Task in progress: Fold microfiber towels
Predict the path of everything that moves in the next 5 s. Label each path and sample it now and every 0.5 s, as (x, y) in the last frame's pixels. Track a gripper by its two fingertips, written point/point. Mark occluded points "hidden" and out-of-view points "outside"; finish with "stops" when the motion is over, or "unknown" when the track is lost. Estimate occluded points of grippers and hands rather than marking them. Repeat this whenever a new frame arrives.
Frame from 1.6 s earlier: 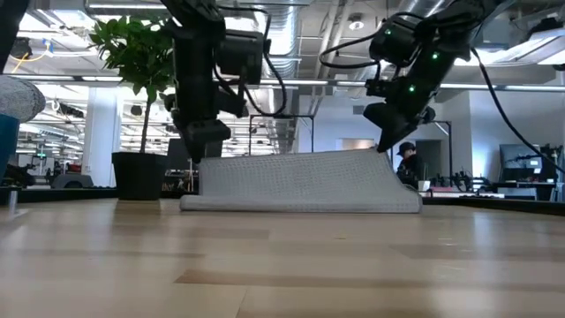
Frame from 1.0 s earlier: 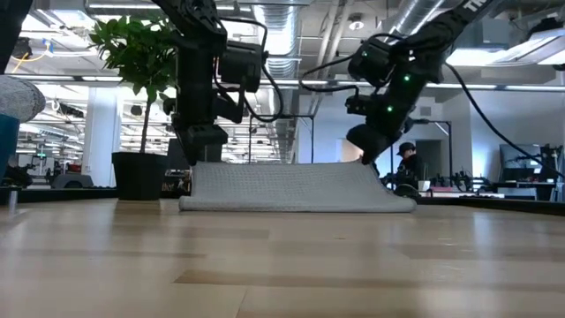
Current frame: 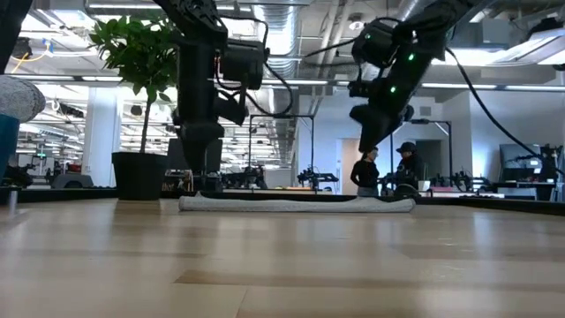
grey microfiber towel: (297, 205) (297, 205) (297, 205) (297, 205) (297, 205) (283, 201) (256, 195) (244, 192) (238, 193) (235, 200) (235, 201)
robot's left gripper: (192, 169)/(195, 174) (198, 166)/(197, 170) (200, 149)/(200, 152) (203, 130)/(203, 132) (199, 128)/(199, 131) (180, 117)/(180, 118) (166, 112)/(166, 114) (161, 113)/(161, 114) (160, 112)/(160, 114) (156, 115)/(156, 118) (185, 167)/(179, 173)
robot's right gripper: (359, 153)/(368, 148) (399, 174)/(389, 172) (396, 200)/(386, 192) (404, 219)/(392, 209) (400, 216)/(399, 216) (329, 169)/(329, 168) (258, 159)/(258, 159) (222, 160)/(222, 159) (214, 159)/(212, 156) (226, 161)/(223, 152) (297, 142)/(289, 143)

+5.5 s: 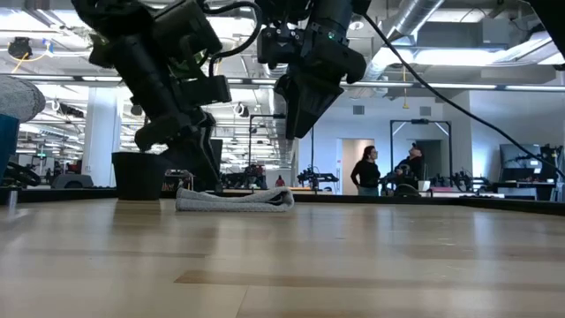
grey microfiber towel: (235, 201) (235, 201) (240, 201) (245, 201) (171, 190) (51, 163) (17, 173) hidden hidden hidden hidden
folded grey textured towel: (18, 98) (18, 98) (18, 98) (18, 98) (18, 98) (17, 97) (9, 86) hidden hidden hidden hidden
robot's left gripper: (220, 180)/(218, 184) (220, 199)/(217, 205) (221, 217)/(217, 224) (215, 224)/(215, 225) (148, 182)/(148, 182) (18, 88)/(18, 88) outside outside outside outside outside
robot's right gripper: (298, 137)/(288, 138) (297, 138)/(288, 139) (299, 139)/(289, 140) (303, 140)/(293, 142) (307, 141)/(297, 143) (304, 141)/(298, 143) (295, 138)/(295, 142) (290, 137)/(291, 141) (289, 136)/(290, 141) (289, 129)/(289, 134) (332, 32)/(325, 46)

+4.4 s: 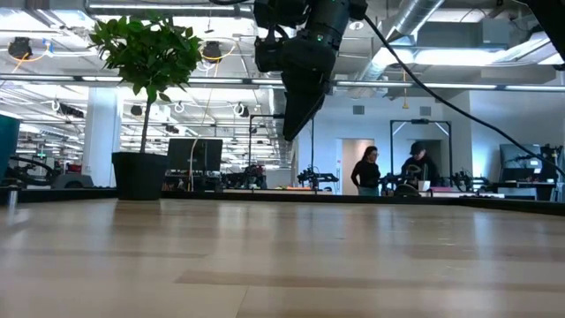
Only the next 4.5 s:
robot's left gripper: outside outside outside outside (113, 7)/(113, 7) (122, 32)/(122, 32) (126, 57)/(126, 57) stops
robot's right gripper: (286, 135)/(287, 140) (318, 48)/(313, 60) (389, 3)/(382, 12) (414, 3)/(412, 6) (445, 5)/(443, 7) (449, 27)/(448, 29) (444, 59)/(442, 60) (443, 72)/(440, 74) stops

